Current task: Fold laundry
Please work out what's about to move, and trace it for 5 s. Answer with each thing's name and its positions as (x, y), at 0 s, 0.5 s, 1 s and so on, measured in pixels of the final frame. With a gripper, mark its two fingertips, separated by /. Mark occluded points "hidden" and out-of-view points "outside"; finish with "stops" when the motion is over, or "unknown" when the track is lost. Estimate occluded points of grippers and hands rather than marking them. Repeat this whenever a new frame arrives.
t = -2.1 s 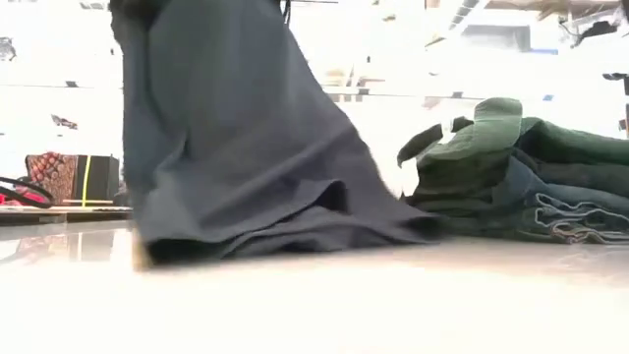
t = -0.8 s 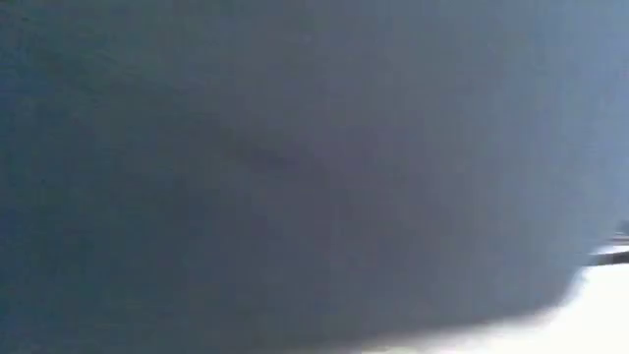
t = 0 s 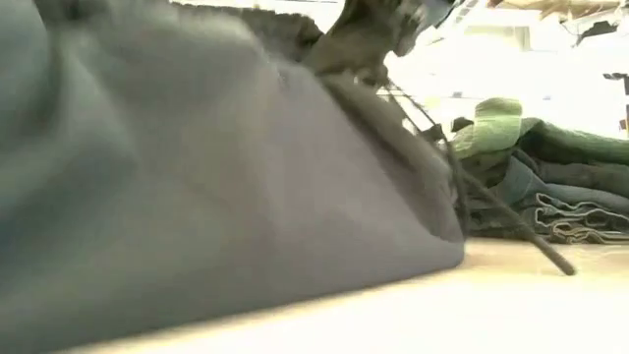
dark gray drawstring shorts: (197, 172) (170, 197) (139, 198) (118, 186) (113, 185) (122, 210) (132, 220) stops
robot's left gripper: outside (57, 177)/(55, 176) (50, 138)/(35, 128) (23, 115)/outside (38, 90)/(16, 70) (24, 116)/(0, 100) (36, 106)/(22, 97) (77, 143)/(57, 130) (65, 200)/(48, 200) (50, 141)/(35, 133) outside
robot's right gripper: (300, 73)/(300, 77) (260, 184)/(264, 187) (273, 137)/(283, 149) (251, 110)/(263, 129) (206, 55)/(220, 85) (83, 190)/(110, 201) (79, 189)/(104, 200) (203, 80)/(216, 98) (225, 129)/(246, 155) (235, 186)/(264, 211) (244, 199)/(272, 221)

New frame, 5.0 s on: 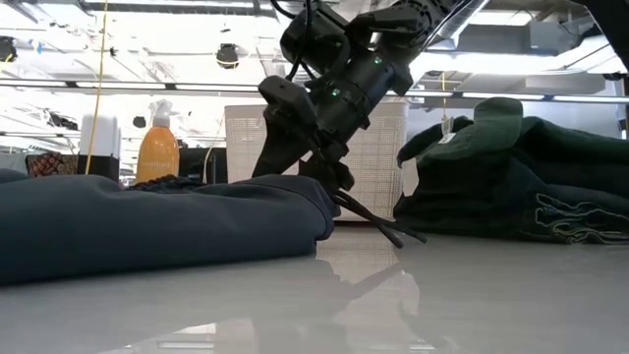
dark gray drawstring shorts: (133, 220) (137, 221) (146, 222) (166, 177) (201, 64) (349, 65) (496, 67) (526, 124) (520, 122) (480, 118) (352, 84)
stack of folded jeans and dark clothes: (531, 181) (531, 181) (531, 181) (530, 181) (529, 181) (529, 181) (529, 181) (529, 192) (512, 190) (471, 185) (360, 175)
robot's left gripper: outside outside outside outside/(11, 235) (145, 78)/(145, 78) outside (468, 14)/(468, 14) (486, 119)/(487, 119) (393, 85)/(400, 82) (260, 77)/(262, 74) (208, 34)/(208, 29)
robot's right gripper: (245, 199)/(273, 222) (241, 198)/(269, 218) (247, 222)/(275, 246) (245, 225)/(247, 228) (252, 59)/(253, 65) (390, 7)/(391, 11) (490, 64)/(492, 66) (547, 154)/(549, 154) (558, 199)/(559, 198) (516, 229)/(518, 229) (429, 208)/(431, 209)

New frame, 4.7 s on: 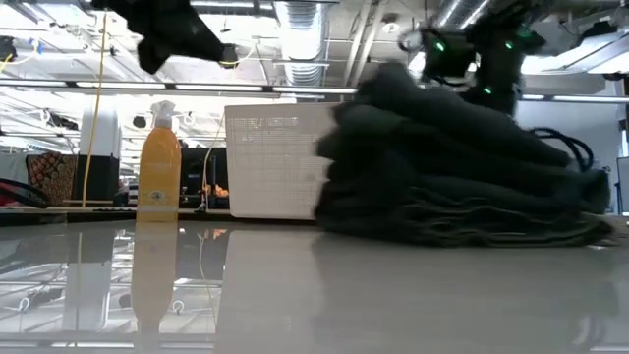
dark gray drawstring shorts: (464, 116) (302, 69) (262, 56) (265, 61) (265, 61) (273, 69) (252, 50) hidden hidden hidden hidden
stack of folded jeans and dark clothes: (454, 183) (320, 171) (290, 167) (290, 167) (290, 167) (298, 174) (274, 172) (271, 139) (275, 99) (285, 44) (296, 15)
robot's left gripper: (231, 64)/(232, 59) (200, 25)/(199, 19) outside (138, 33)/outside (92, 156)/(105, 120) (148, 231)/(169, 187) (201, 219)/(224, 177) (220, 195)/(226, 184) (252, 105)/(255, 94) (261, 11)/(262, 0) outside
robot's right gripper: (489, 222)/(491, 222) (382, 199)/(384, 200) (372, 97)/(379, 105) (423, 67)/(432, 80) (451, 152)/(465, 175) (421, 216)/(438, 241) (352, 237)/(371, 270) (339, 230)/(343, 239) (334, 143)/(337, 155) (340, 44)/(341, 56) outside

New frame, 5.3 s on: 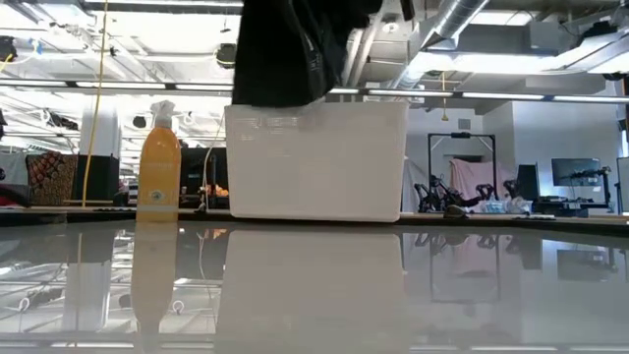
robot's left gripper: outside (330, 37)/(332, 33) (314, 129)/(316, 127) (293, 125)/(296, 124) (260, 101)/(262, 102) (330, 121)/(331, 121) (329, 144)/(329, 144) (327, 141)/(327, 141) (290, 52)/(290, 52) (257, 12)/(257, 12) outside
robot's right gripper: outside (361, 62)/(364, 66) (357, 143)/(361, 145) (369, 156)/(373, 157) (371, 156)/(375, 157) (373, 135)/(377, 135) (383, 114)/(388, 115) (403, 95)/(417, 102) (352, 72)/(362, 82) (336, 167)/(337, 167) (342, 74)/(344, 75)

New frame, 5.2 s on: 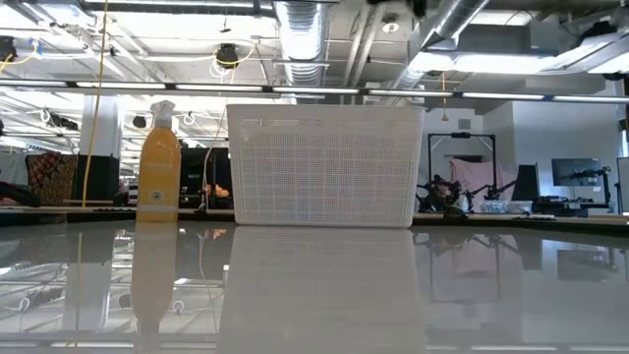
robot's left gripper: outside outside (209, 67)/(209, 67) (183, 94)/(183, 94) (167, 99)/(167, 99) (167, 106)/(167, 106) stops
robot's right gripper: (358, 21)/(359, 23) outside (412, 95)/(412, 95) (456, 126)/(456, 127) (489, 116)/(488, 117) (489, 124)/(487, 128) stops

